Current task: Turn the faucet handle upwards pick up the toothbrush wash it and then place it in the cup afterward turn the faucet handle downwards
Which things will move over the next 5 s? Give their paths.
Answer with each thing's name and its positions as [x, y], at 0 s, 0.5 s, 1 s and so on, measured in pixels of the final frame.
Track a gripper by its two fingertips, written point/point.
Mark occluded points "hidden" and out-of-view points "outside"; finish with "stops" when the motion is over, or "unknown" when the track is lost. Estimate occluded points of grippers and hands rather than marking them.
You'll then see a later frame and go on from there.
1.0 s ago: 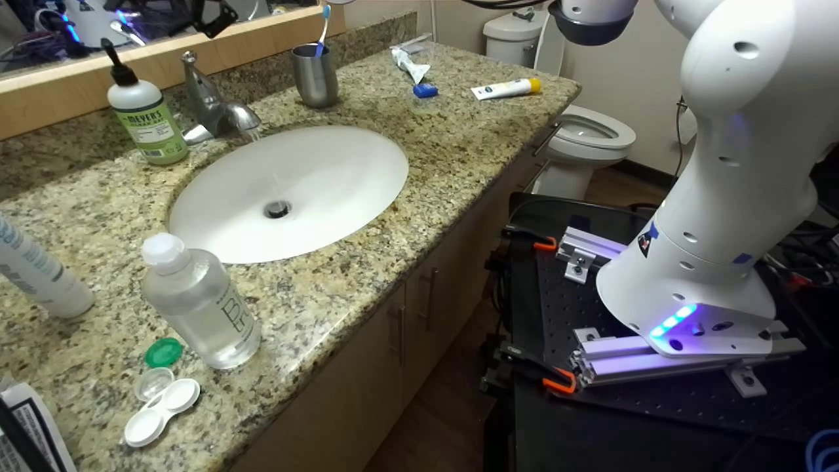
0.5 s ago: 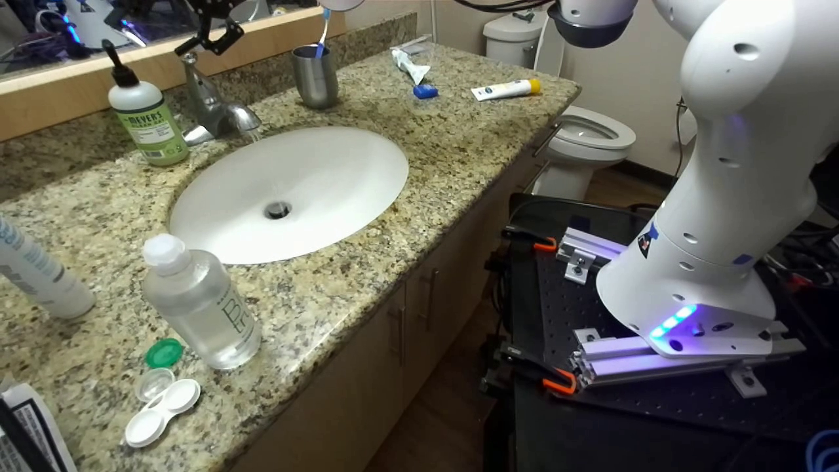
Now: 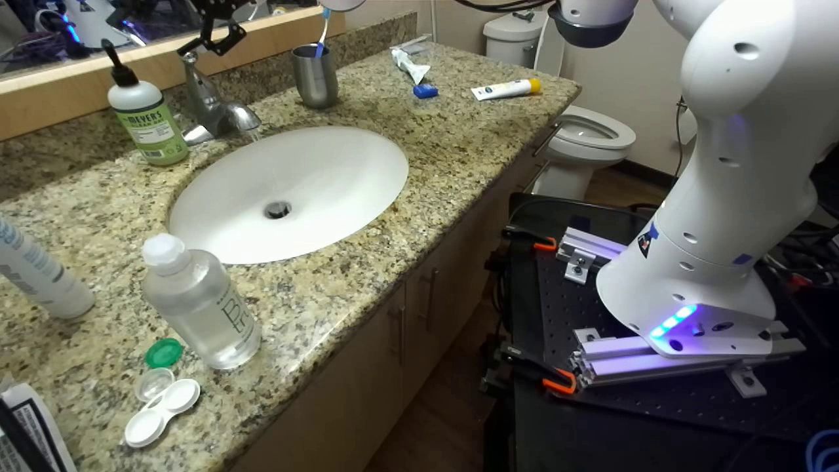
gripper: outside/[180, 51] outside/[181, 52] [143, 8]/[191, 63] [143, 12]/[194, 66] [182, 43]/[229, 86] [192, 56]/[239, 95] [192, 56]/[239, 95] [174, 2]/[221, 52] [171, 9]/[219, 60] [174, 10]/[222, 64] [153, 23]/[204, 76]

